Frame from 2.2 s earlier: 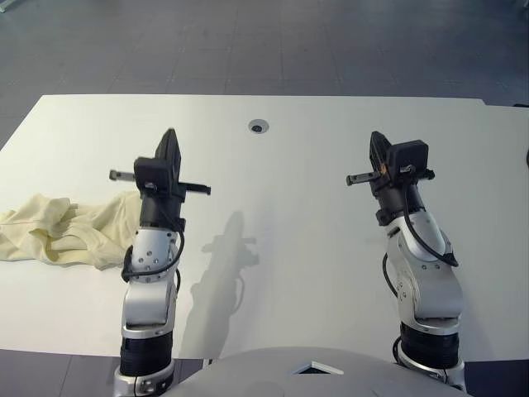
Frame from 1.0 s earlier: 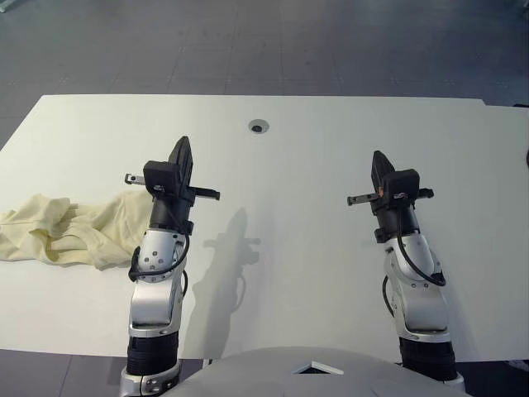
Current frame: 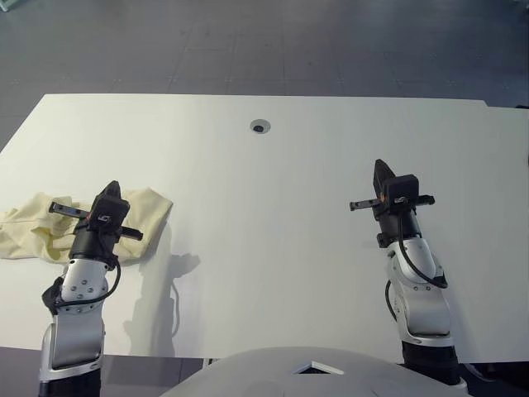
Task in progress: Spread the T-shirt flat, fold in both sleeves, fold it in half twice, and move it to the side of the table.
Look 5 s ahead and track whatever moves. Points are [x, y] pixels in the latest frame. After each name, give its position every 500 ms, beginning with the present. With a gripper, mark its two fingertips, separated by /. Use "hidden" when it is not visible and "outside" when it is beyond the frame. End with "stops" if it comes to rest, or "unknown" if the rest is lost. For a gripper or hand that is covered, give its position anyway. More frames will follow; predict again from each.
pale yellow T-shirt: [83, 228] [122, 220] [199, 207] [232, 208] [249, 208] [265, 208] [269, 208] stops
left gripper: [113, 182]/[117, 182] [159, 217]/[164, 220] [231, 181]/[235, 184] [245, 144]/[250, 148] [244, 150]/[248, 158] [242, 156]/[246, 168] [241, 154]/[247, 175] [239, 149]/[248, 182] [237, 145]/[249, 189] [247, 160]/[250, 198] [261, 179]/[250, 207]
right gripper: [380, 160]/[377, 160] [379, 155]/[375, 155] [349, 164]/[346, 165] [309, 185]/[305, 189] [317, 187]/[312, 195] [326, 188]/[320, 201] [322, 198]/[318, 213] [315, 210]/[314, 225] [308, 222]/[310, 238] [306, 229]/[310, 242] [306, 235]/[310, 243]

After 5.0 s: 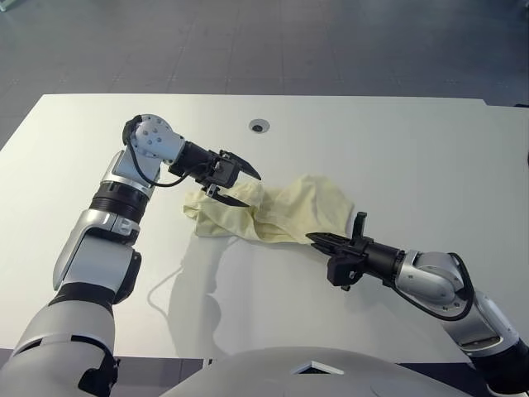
pale yellow T-shirt: [271, 210] [271, 212] [271, 212] [272, 208] [274, 200] [276, 191] [277, 156] [279, 114] [281, 73] [280, 170] [278, 251]
left gripper: [261, 179]/[250, 207] [265, 185]/[236, 213] [263, 193]/[247, 207] [249, 186]/[247, 188] [233, 165]/[231, 169] [217, 145]/[216, 150] [213, 101]/[212, 107] [211, 52]/[211, 58] [210, 3]/[210, 8] [205, 168]/[203, 175] [205, 297]/[201, 306]
right gripper: [306, 235]/[310, 243] [299, 239]/[303, 248] [297, 238]/[302, 247] [307, 224]/[310, 233] [318, 189]/[319, 196] [330, 154]/[327, 160] [343, 105]/[340, 110] [356, 52]/[354, 57] [369, 0]/[369, 3] [359, 167]/[362, 172] [348, 295]/[354, 305]

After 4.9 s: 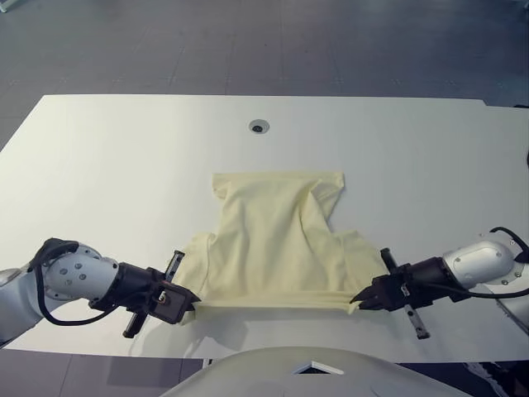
pale yellow T-shirt: [279, 247] [274, 264] [274, 264] [275, 254] [276, 245] [276, 239] [276, 239] [279, 246] stops
left gripper: [201, 300]/[197, 308] [216, 261]/[215, 281] [207, 133]/[218, 170] [207, 129]/[218, 168] [206, 125]/[218, 165] [207, 124]/[220, 164] [213, 127]/[225, 167] [205, 129]/[219, 167] [203, 97]/[222, 140] [227, 136]/[240, 183] [232, 205]/[236, 253]
right gripper: [350, 301]/[356, 307] [346, 254]/[347, 276] [364, 133]/[340, 165] [351, 113]/[327, 150] [338, 92]/[314, 134] [330, 120]/[316, 166] [332, 221]/[338, 269] [348, 249]/[367, 294] [341, 203]/[347, 255] [340, 134]/[327, 179] [335, 125]/[317, 162]

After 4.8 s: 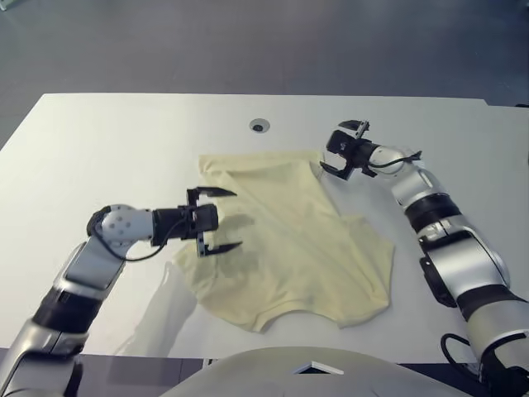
pale yellow T-shirt: [279, 245] [279, 245] [288, 241] [284, 243] [283, 243] [283, 243] [292, 239] [294, 237] [291, 238] stops
left gripper: [237, 194]/[242, 242] [225, 221]/[226, 270] [200, 237]/[196, 285] [211, 219]/[210, 267] [234, 146]/[246, 196] [252, 119]/[269, 159] [233, 125]/[251, 162] [223, 148]/[238, 186] [223, 178]/[235, 220] [219, 196]/[230, 240] [209, 197]/[222, 241]
right gripper: [338, 125]/[319, 162] [331, 126]/[314, 162] [358, 121]/[341, 161] [376, 105]/[351, 143] [376, 154]/[353, 189] [362, 185]/[344, 224] [383, 193]/[367, 234] [384, 177]/[365, 216] [366, 147]/[342, 182] [357, 126]/[328, 157] [360, 116]/[330, 147]

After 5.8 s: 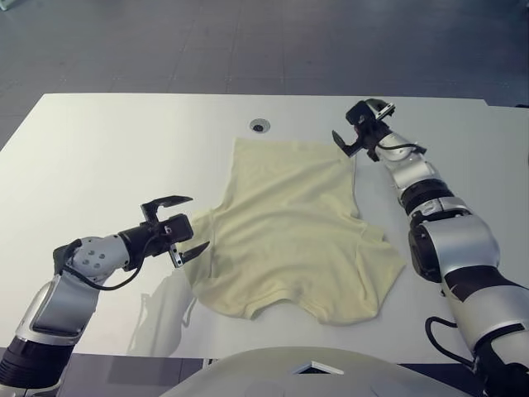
left gripper: [193, 198]/[209, 241] [158, 198]/[190, 232] [128, 254]/[172, 265] [149, 246]/[179, 251] [168, 240]/[184, 240] [173, 242]/[180, 243] [167, 247]/[182, 248] [174, 245]/[180, 247] [195, 234]/[198, 236] [223, 238]/[228, 243] [252, 247]/[258, 256]
right gripper: [366, 101]/[332, 131] [392, 133]/[351, 151] [441, 233]/[393, 241] [420, 250]/[392, 253] [401, 262]/[390, 263] [390, 255]/[386, 257] [385, 246]/[382, 248] [384, 245]/[381, 247] [364, 241]/[360, 243] [344, 245]/[340, 249] [326, 251]/[322, 257]

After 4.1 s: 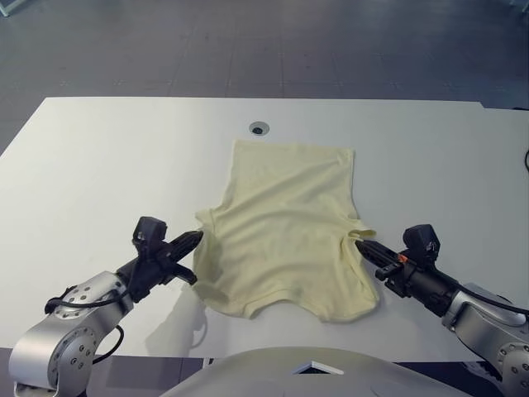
left gripper: [200, 231]/[203, 233] [229, 240]/[234, 246] [250, 241]/[258, 252] [219, 220]/[243, 242] [215, 219]/[244, 248] [218, 221]/[246, 252] [213, 220]/[243, 251] [207, 224]/[232, 258] [198, 236]/[213, 277] [190, 247]/[193, 297] [214, 257]/[210, 294]
right gripper: [359, 240]/[355, 242] [341, 246]/[337, 251] [323, 255]/[315, 264] [383, 233]/[360, 253] [384, 214]/[354, 244] [363, 186]/[332, 222] [370, 205]/[342, 244] [379, 230]/[357, 271] [379, 244]/[365, 289] [379, 259]/[374, 307] [350, 271]/[354, 319]

